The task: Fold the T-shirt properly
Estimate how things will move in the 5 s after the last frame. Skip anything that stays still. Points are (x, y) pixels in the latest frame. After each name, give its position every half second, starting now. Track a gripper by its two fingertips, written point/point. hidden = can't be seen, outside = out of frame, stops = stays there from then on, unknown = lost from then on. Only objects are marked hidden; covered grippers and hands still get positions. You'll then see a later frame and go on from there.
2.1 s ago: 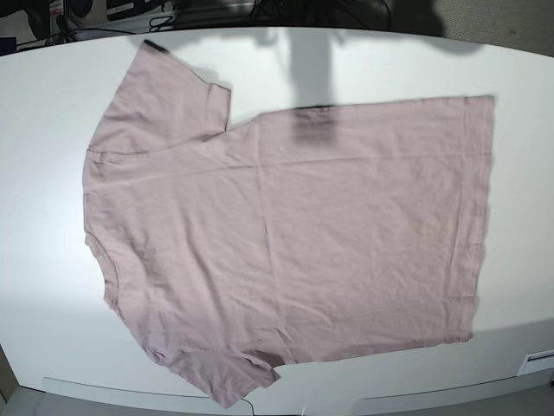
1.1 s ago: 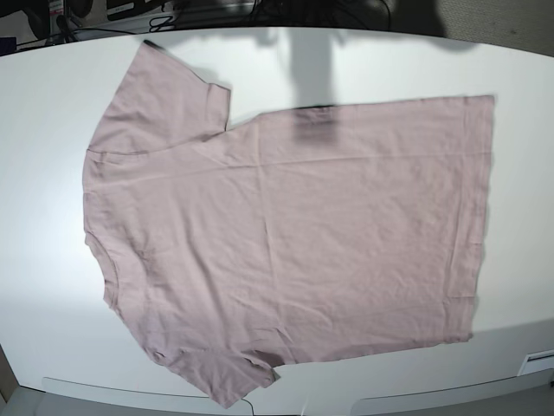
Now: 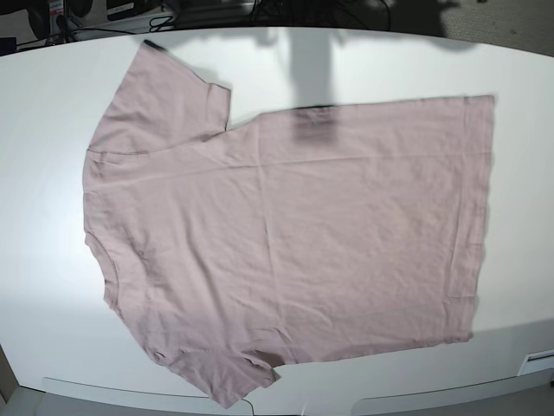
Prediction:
robot's left gripper: (479, 1)/(478, 1) (482, 26)/(481, 26) (470, 54)/(470, 53) (454, 71)/(451, 69) (462, 91)/(452, 80) (479, 95)/(471, 83) (464, 99)/(458, 87) (486, 100)/(481, 89) (467, 98)/(463, 87) (469, 99)/(465, 87) (474, 112)/(469, 100)
robot's right gripper: outside/(185, 2) (219, 21)/(191, 42) (221, 40)/(198, 66) (165, 73)/(146, 99) (123, 92)/(108, 119) (112, 105)/(96, 132) (102, 110)/(85, 136) (97, 117)/(80, 143) (96, 118)/(79, 144) (90, 117)/(71, 142) (90, 117)/(72, 143)

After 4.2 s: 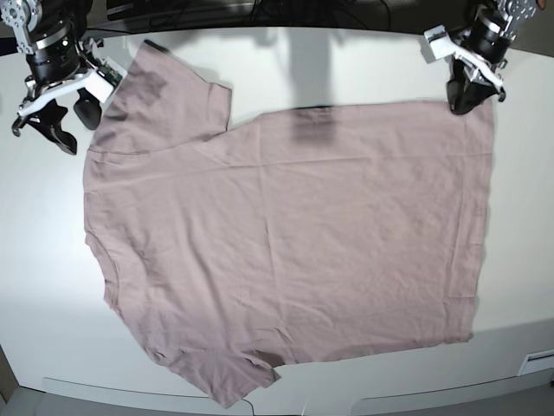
robot's left gripper: (455, 101)/(451, 90) (470, 109)/(466, 97) (473, 112)/(469, 100) (473, 110)/(473, 109) (470, 108)/(470, 108) stops
robot's right gripper: (95, 118)/(77, 144) (90, 117)/(71, 143) (90, 117)/(72, 143) (90, 117)/(71, 143) (102, 75)/(87, 103) (114, 49)/(107, 79) (143, 32)/(130, 62) (99, 35)/(95, 63) (98, 39)/(94, 62) (129, 31)/(129, 54) (113, 28)/(116, 51)

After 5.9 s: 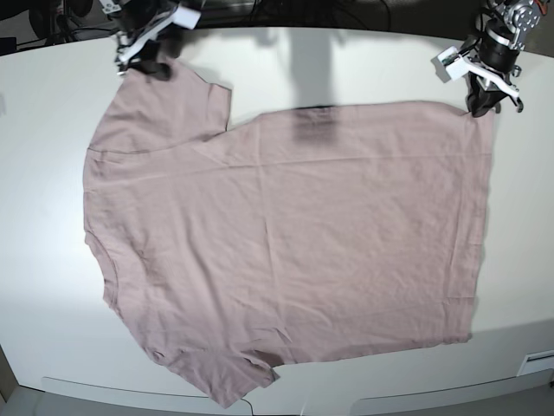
pink T-shirt: (278, 230) (278, 230) (278, 230) (278, 230) (278, 230) (278, 230) (278, 230) (276, 228) (272, 222) stops
robot's left gripper: (468, 109)/(467, 109) (468, 109)/(467, 109) (468, 109)/(468, 109) (468, 109)/(468, 109) (468, 109)/(468, 109) (468, 109)/(467, 109) (468, 109)/(467, 108) (464, 109)/(464, 108) (467, 111)/(466, 111) (482, 119)/(481, 118) (480, 123)/(479, 123)
robot's right gripper: (161, 22)/(158, 46) (126, 27)/(123, 51) (168, 23)/(166, 48) (169, 21)/(170, 45) (167, 24)/(167, 38) (165, 28)/(165, 29) (164, 32)/(164, 33) (153, 40)/(152, 41) (147, 21)/(147, 22) (123, 65)/(122, 67) (147, 100)/(146, 102)

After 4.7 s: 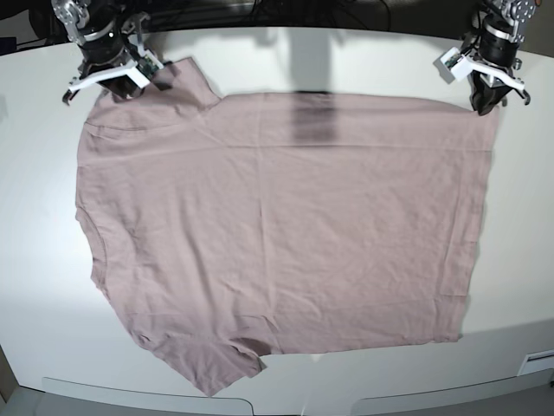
pink T-shirt: (272, 222) (271, 226) (270, 230) (270, 233) (271, 236) (271, 238) (271, 240) (271, 243) (273, 249) stops
robot's left gripper: (481, 120)/(480, 119) (479, 127)/(479, 127) (475, 142)/(474, 141) (477, 148)/(477, 147) (502, 152)/(501, 151) (500, 158)/(499, 157) (506, 184)/(505, 183) (506, 184)/(506, 184) (506, 184)/(505, 184) (505, 190)/(504, 190) (491, 205)/(491, 205)
robot's right gripper: (129, 88)/(128, 89) (154, 112)/(153, 113) (152, 150)/(151, 152) (149, 150)/(148, 151) (149, 147)/(147, 148) (153, 147)/(151, 148) (168, 164)/(167, 165) (184, 177)/(182, 178) (142, 189)/(140, 189) (132, 192)/(130, 192) (129, 209)/(127, 209)

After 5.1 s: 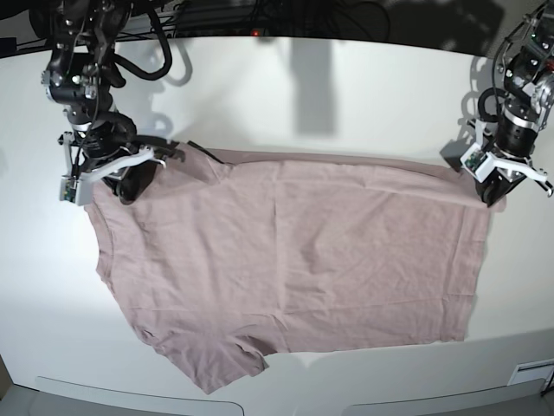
robot's left gripper: (487, 205)/(487, 204) (491, 222)/(490, 221) (490, 229)/(489, 228) (476, 227)/(475, 227) (480, 239)/(479, 238) (481, 227)/(481, 227) (471, 248)/(458, 238) (491, 258)/(478, 249) (520, 270)/(507, 261) (462, 211)/(448, 201) (462, 209)/(447, 200)
robot's right gripper: (135, 206)/(133, 206) (143, 225)/(142, 225) (142, 231)/(140, 231) (143, 235)/(141, 235) (130, 254)/(128, 254) (128, 255)/(126, 255) (128, 254)/(126, 254) (132, 254)/(130, 254) (132, 254)/(130, 254) (131, 255)/(130, 255) (126, 270)/(114, 271)

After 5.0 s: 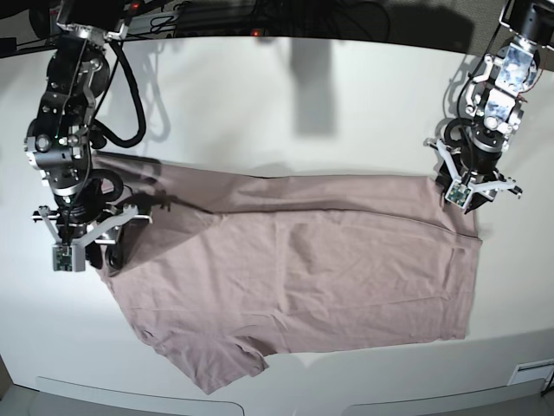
robot's left gripper: (462, 209)/(447, 200) (461, 198)/(448, 188) stops
robot's right gripper: (126, 270)/(114, 271) (172, 266)/(150, 272) (144, 190)/(128, 210) (188, 187)/(179, 211) (203, 190)/(195, 214) (199, 193)/(192, 213) (187, 206)/(186, 207) (220, 234)/(220, 235) (220, 235)/(214, 252) (241, 264)/(230, 283) (210, 252)/(193, 265)

